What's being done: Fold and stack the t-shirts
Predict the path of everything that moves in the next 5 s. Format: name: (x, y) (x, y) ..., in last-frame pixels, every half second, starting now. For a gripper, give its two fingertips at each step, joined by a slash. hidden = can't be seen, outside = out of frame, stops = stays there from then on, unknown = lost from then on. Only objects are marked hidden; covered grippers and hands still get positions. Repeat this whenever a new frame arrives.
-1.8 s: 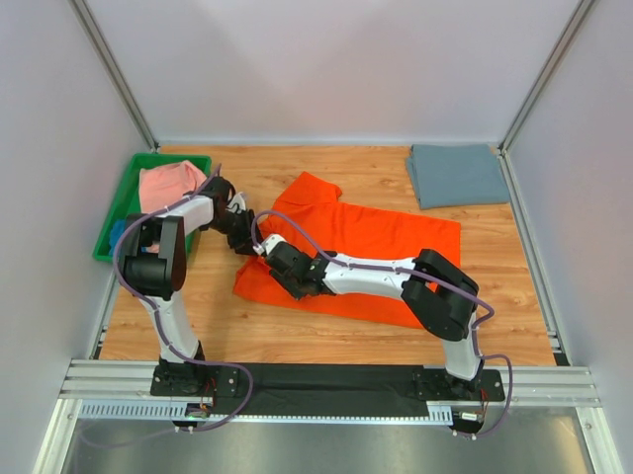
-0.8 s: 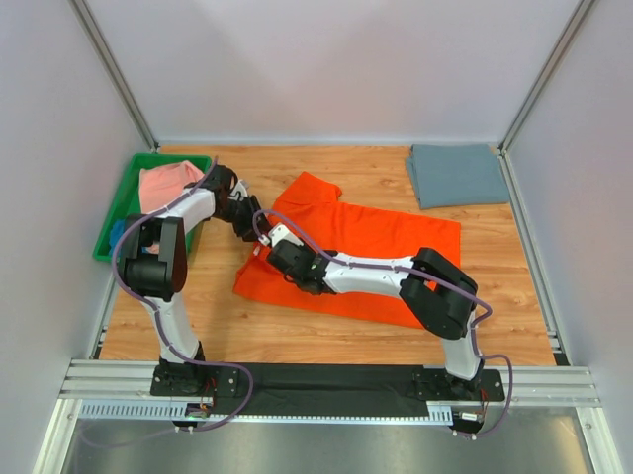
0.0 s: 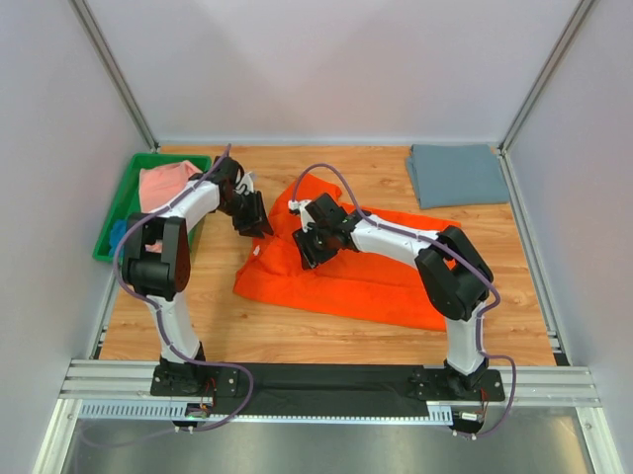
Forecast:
robot's left gripper: (265, 237)/(272, 234) (269, 244)/(276, 242) (276, 241)/(280, 239) (281, 238)/(281, 238) (282, 238)/(282, 238) (289, 222)/(289, 222) (288, 225)/(288, 225) (279, 219)/(280, 219) (263, 245)/(268, 244) (250, 281)/(254, 280) (234, 292)/(246, 290)
robot's right gripper: (304, 267)/(313, 261) (311, 267)/(321, 262) (314, 264)/(323, 259) (315, 263)/(324, 259) (320, 264)/(320, 264) (326, 255)/(326, 255) (336, 247)/(336, 247) (333, 240)/(337, 239) (375, 264)/(382, 263) (413, 312)/(419, 313) (411, 310)/(419, 312)

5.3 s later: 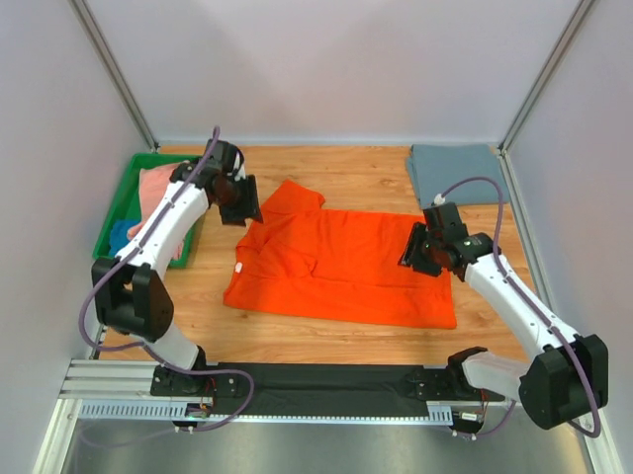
orange t-shirt: (341, 261) (341, 261) (341, 261) (341, 261) (342, 260) (342, 260) (342, 260) (341, 256) (340, 252) (339, 264) (338, 275)
robot's left gripper: (246, 224)/(261, 221) (259, 183)/(270, 180) (275, 188)/(287, 184) (288, 190)/(298, 186) (295, 189)/(295, 189) (295, 186)/(295, 186) (291, 187)/(291, 187) (289, 182)/(289, 182) (278, 168)/(278, 168) (270, 200)/(270, 200) (260, 223)/(260, 223)
robot's right gripper: (401, 263)/(414, 268) (411, 225)/(428, 231) (425, 211)/(441, 220) (434, 214)/(448, 223) (433, 214)/(444, 220) (436, 216)/(447, 221) (439, 215)/(451, 221) (443, 221)/(443, 221) (448, 220)/(448, 220) (447, 230)/(447, 230) (447, 257)/(447, 257)

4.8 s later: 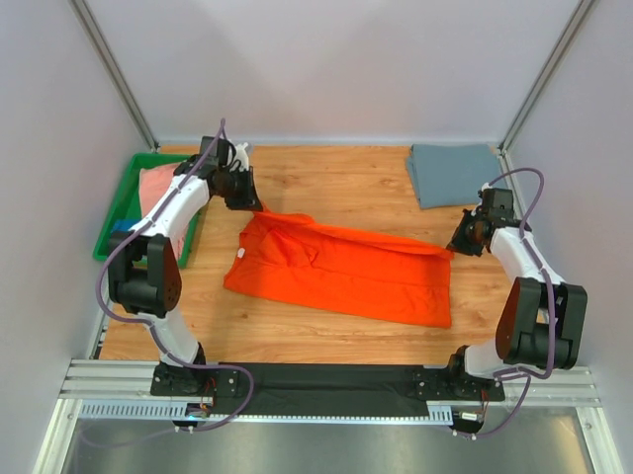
robot's left gripper: (262, 209)/(262, 209) (259, 239)/(259, 239) (251, 240)/(256, 239) (265, 242)/(270, 242) (252, 262)/(258, 262) (252, 239)/(263, 237) (263, 241)/(267, 241) (267, 244)/(267, 244) (260, 264)/(263, 263) (253, 242)/(260, 241) (251, 256)/(259, 254)
robot's right gripper: (449, 247)/(449, 247) (446, 263)/(446, 263) (445, 266)/(452, 271) (437, 282)/(441, 286) (445, 277)/(450, 280) (398, 248)/(407, 253) (395, 247)/(405, 251) (370, 242)/(382, 246) (305, 246)/(321, 247) (285, 250)/(299, 250) (294, 278)/(307, 275)

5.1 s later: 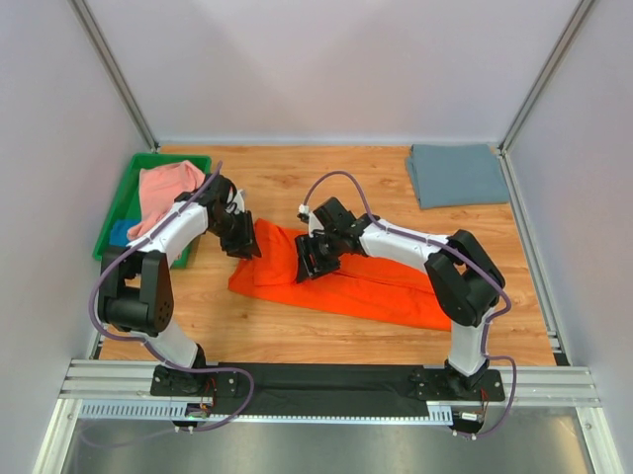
orange t-shirt: (341, 276) (341, 276) (341, 276) (341, 276) (341, 277) (342, 277) (354, 271) stops
robot's left gripper: (253, 258)/(260, 255) (257, 277)/(264, 274) (250, 275)/(258, 272) (245, 224)/(255, 220) (252, 222)/(261, 220) (260, 225)/(260, 225) (259, 230)/(259, 230) (256, 224)/(262, 221) (305, 241)/(310, 240) (323, 268)/(327, 268) (320, 256)/(325, 254)
robot's right gripper: (299, 280)/(311, 277) (297, 258)/(309, 257) (302, 278)/(313, 280) (315, 286)/(315, 286) (347, 254)/(352, 255) (421, 261)/(424, 263) (438, 256)/(440, 257) (433, 246)/(439, 252) stops

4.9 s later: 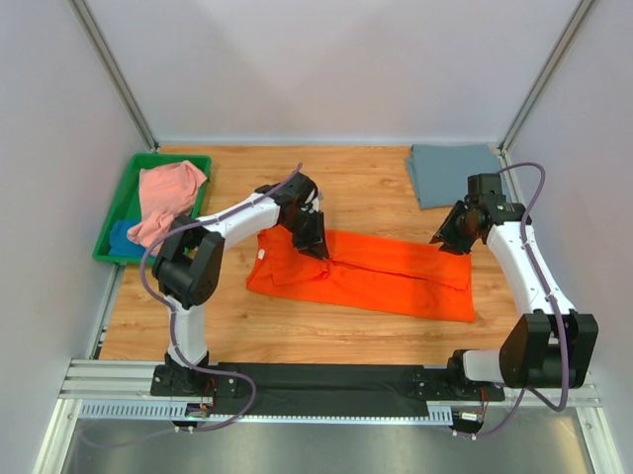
orange t-shirt: (359, 272) (358, 256) (357, 240) (349, 235) (349, 235) (349, 235) (349, 235) (345, 244) (340, 252) stops
robot's left gripper: (324, 258)/(328, 257) (294, 271)/(298, 270) (298, 210)/(303, 208) (333, 210)/(340, 208) (397, 284)/(403, 284) (402, 301)/(408, 301) (415, 297)/(421, 296) (389, 324)/(395, 324) (319, 350)/(329, 350) (320, 328)/(332, 323) (300, 223)/(304, 221)
robot's right gripper: (433, 242)/(440, 247) (435, 249)/(442, 255) (432, 262)/(439, 267) (435, 283)/(442, 288) (452, 267)/(459, 272) (455, 271)/(462, 276) (454, 272)/(461, 276) (451, 272)/(459, 276) (423, 297)/(436, 304) (409, 280)/(422, 286) (407, 270)/(415, 274)

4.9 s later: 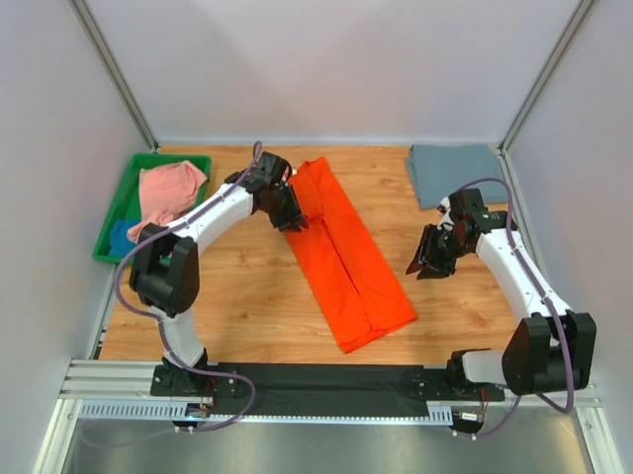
orange t-shirt: (337, 254) (337, 254) (324, 240) (320, 234) (318, 232) (318, 232) (318, 232) (320, 241) (322, 251) (323, 255) (322, 247)
robot's left gripper: (302, 230)/(308, 227) (291, 219)/(292, 219) (272, 201)/(273, 200) (275, 203)/(282, 197) (279, 249)/(291, 242) (289, 317)/(302, 309) (293, 324)/(302, 319) (292, 331)/(292, 331) (284, 346)/(284, 346) (288, 350)/(288, 350) (298, 323)/(298, 323)
robot's right gripper: (408, 272)/(417, 276) (403, 264)/(410, 268) (401, 258)/(407, 262) (386, 286)/(396, 291) (367, 301)/(380, 306) (363, 304)/(373, 308) (368, 308)/(370, 309) (369, 320)/(369, 320) (370, 339)/(370, 339) (372, 345)/(372, 345) (367, 317)/(367, 317)

